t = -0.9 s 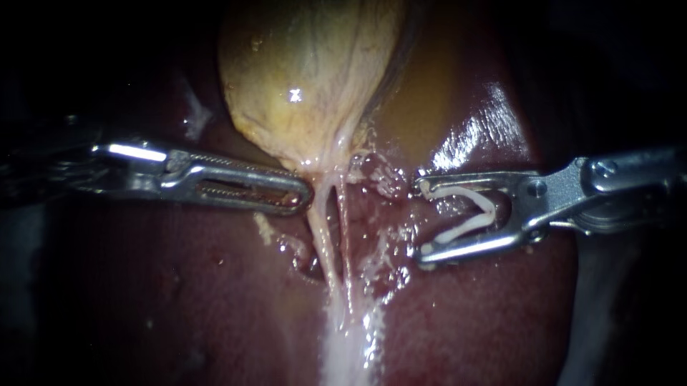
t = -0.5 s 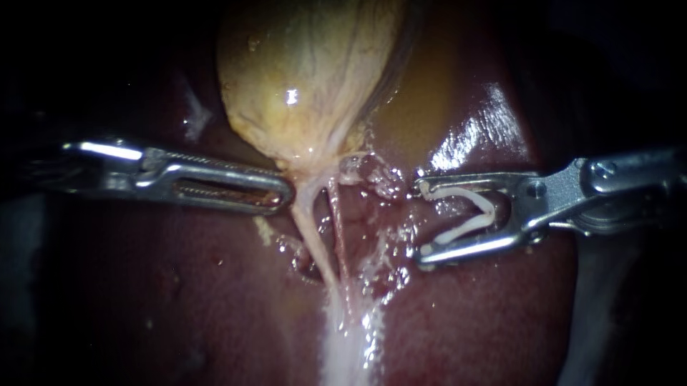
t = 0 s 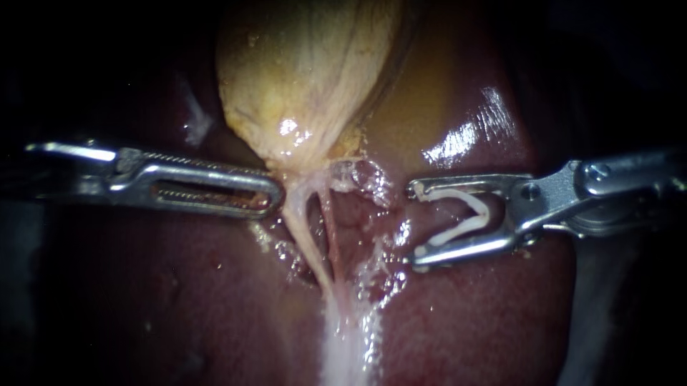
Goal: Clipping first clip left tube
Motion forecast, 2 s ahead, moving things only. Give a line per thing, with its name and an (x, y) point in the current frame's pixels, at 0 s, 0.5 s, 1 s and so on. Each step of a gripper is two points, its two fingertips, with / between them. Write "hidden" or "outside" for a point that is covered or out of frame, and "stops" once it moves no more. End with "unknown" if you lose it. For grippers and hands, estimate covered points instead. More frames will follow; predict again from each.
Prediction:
white surgical clip: (454, 220) (391, 246) (352, 262) (323, 294) (312, 302)
right gripper: (408, 188)/(412, 264) (351, 216)/(348, 289) (316, 233)/(308, 305) (288, 268)/(282, 337) (273, 284)/(274, 342)

